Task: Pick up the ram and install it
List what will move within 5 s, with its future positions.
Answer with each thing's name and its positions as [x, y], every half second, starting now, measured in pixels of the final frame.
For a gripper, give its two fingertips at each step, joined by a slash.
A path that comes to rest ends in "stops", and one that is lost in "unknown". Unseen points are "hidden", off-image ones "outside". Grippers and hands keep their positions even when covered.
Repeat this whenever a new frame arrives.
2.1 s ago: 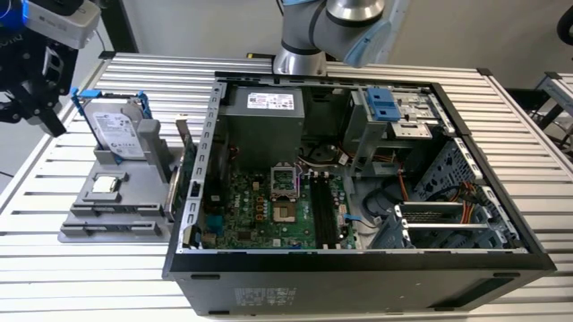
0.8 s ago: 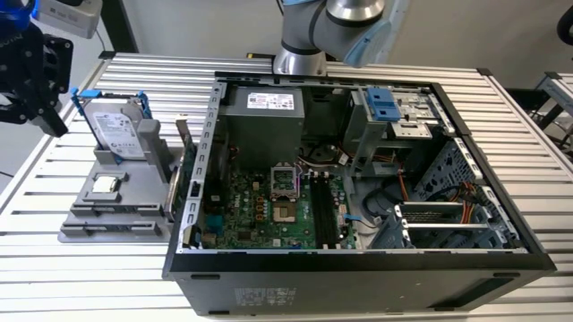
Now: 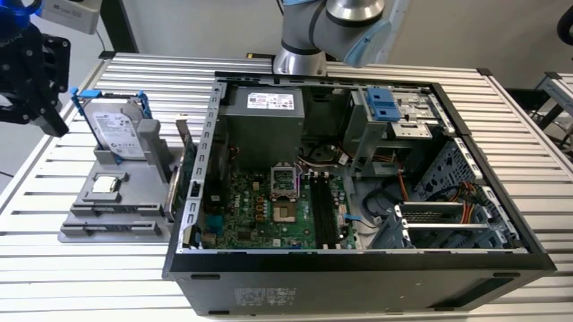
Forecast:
gripper: [58, 132]/[58, 132] [57, 132]/[57, 132] [57, 132]/[57, 132] [57, 132]/[57, 132] [56, 132]/[56, 132] [56, 132]/[56, 132] [56, 132]/[56, 132] [56, 132]/[56, 132] [61, 100]/[37, 152] stops

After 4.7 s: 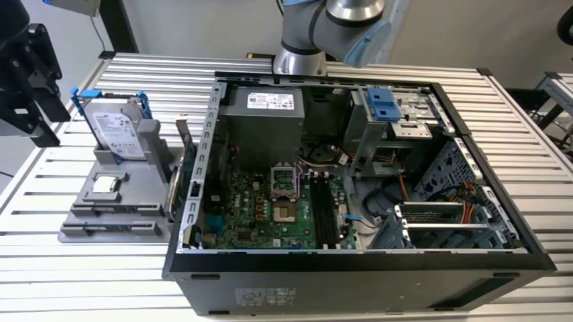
gripper: [61, 100]/[37, 152] [64, 102]/[38, 154] [70, 108]/[42, 160] [72, 111]/[46, 163] [74, 113]/[47, 165] [77, 118]/[52, 170] [81, 124]/[57, 175] [84, 129]/[61, 180] [87, 133]/[65, 184] [90, 138]/[69, 189] [92, 144]/[71, 195]

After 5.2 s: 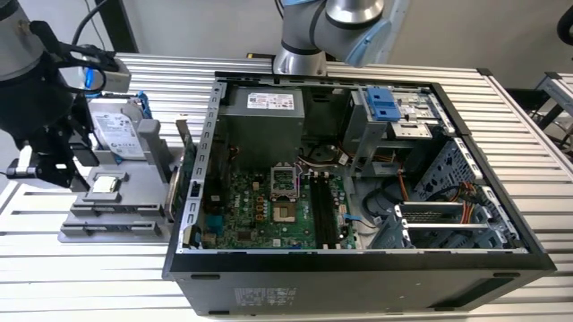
gripper: [92, 147]/[71, 199] [93, 153]/[72, 205] [95, 157]/[75, 209] [97, 160]/[78, 212] [98, 163]/[79, 214] [101, 167]/[82, 218] [102, 170]/[84, 221] [103, 173]/[86, 223] [105, 175]/[87, 226] [106, 178]/[89, 228] [107, 181]/[90, 230]

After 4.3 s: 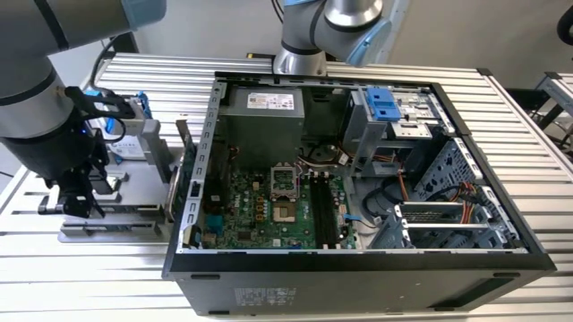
gripper: [106, 177]/[88, 227] [107, 179]/[90, 229] [108, 182]/[91, 232] [109, 186]/[93, 236] [111, 189]/[94, 238] [113, 191]/[96, 241] [114, 193]/[97, 243] [115, 197]/[98, 246] [116, 199]/[99, 248] stops

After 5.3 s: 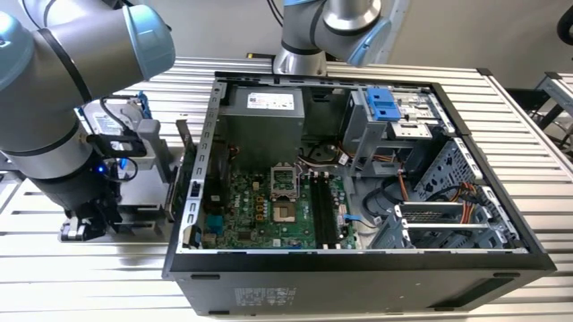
gripper: [118, 201]/[100, 249] [118, 201]/[100, 249] [118, 201]/[100, 250] [117, 201]/[100, 250] [117, 201]/[100, 250] [117, 201]/[100, 250] [112, 228]/[112, 228] [112, 228]/[112, 228] [111, 228]/[111, 228] [109, 225]/[109, 225] [106, 221]/[106, 221]

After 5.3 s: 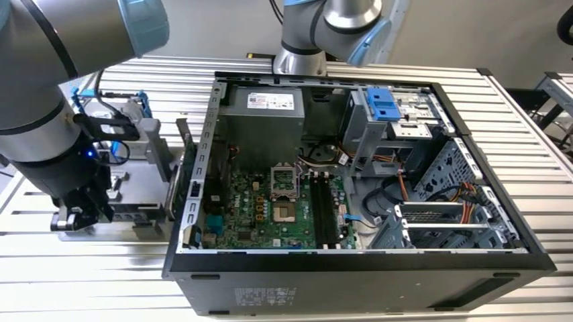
RAM stick: [104, 218] [102, 216] [100, 213] [98, 211] [96, 208] [93, 204] [90, 199] [85, 192] [78, 182] [70, 172] [61, 161]
gripper: [105, 219]/[105, 219] [103, 216]/[103, 216] [101, 214]/[101, 214] [99, 211]/[99, 211] [97, 208]/[97, 208] [94, 205]/[94, 205] [91, 200]/[91, 200] [85, 193]/[85, 193] [78, 184]/[78, 184] [70, 173]/[70, 173] [61, 161]/[61, 161]

